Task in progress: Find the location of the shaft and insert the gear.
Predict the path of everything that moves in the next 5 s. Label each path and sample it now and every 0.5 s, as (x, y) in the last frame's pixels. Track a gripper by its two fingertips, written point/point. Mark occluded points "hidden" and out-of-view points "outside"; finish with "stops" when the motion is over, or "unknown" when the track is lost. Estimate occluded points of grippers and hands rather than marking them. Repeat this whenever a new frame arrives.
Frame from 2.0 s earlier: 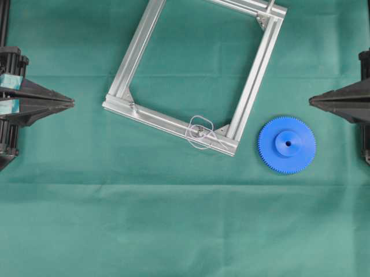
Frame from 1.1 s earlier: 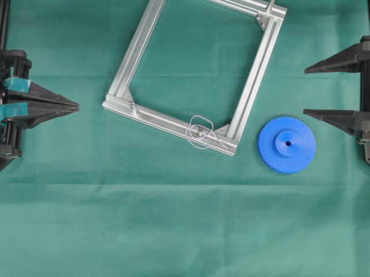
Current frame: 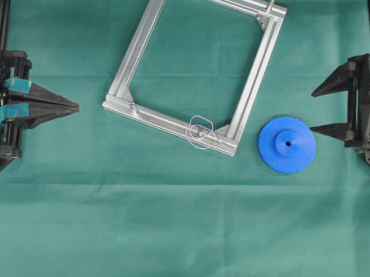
robot's right gripper: (302, 131)/(311, 92) (295, 143)/(302, 106) (287, 150)/(292, 113) (282, 156)/(287, 120) (280, 158)/(286, 124) (279, 159)/(285, 125) (279, 159)/(285, 126) (280, 156)/(285, 130) (281, 156)/(286, 130) (280, 155)/(284, 128) (276, 151)/(281, 123)

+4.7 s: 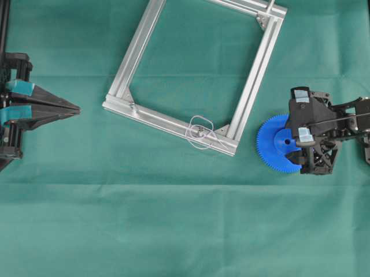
blue gear: (286, 143) (280, 141) (275, 139) (244, 140) (217, 138) (212, 138) (203, 138) (198, 131) (202, 121) (204, 123) (204, 128)
robot's right gripper: (277, 154)/(282, 126) (276, 150)/(282, 121) (270, 150)/(274, 120) (230, 151)/(235, 120) (206, 145)/(212, 114) (203, 145)/(209, 115) (194, 145)/(200, 115) (188, 136)/(195, 106) (193, 127)/(200, 97) (196, 130)/(203, 101) (196, 139)/(201, 109)

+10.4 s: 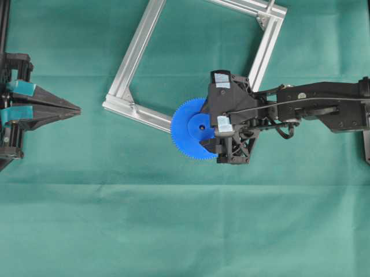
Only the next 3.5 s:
robot's right gripper: (197, 138)/(203, 108) (198, 135)/(205, 106) (197, 136)/(205, 108) (196, 139)/(204, 111) (196, 140)/(204, 112) (196, 140)/(204, 111) (199, 147)/(209, 113) (199, 147)/(209, 112)

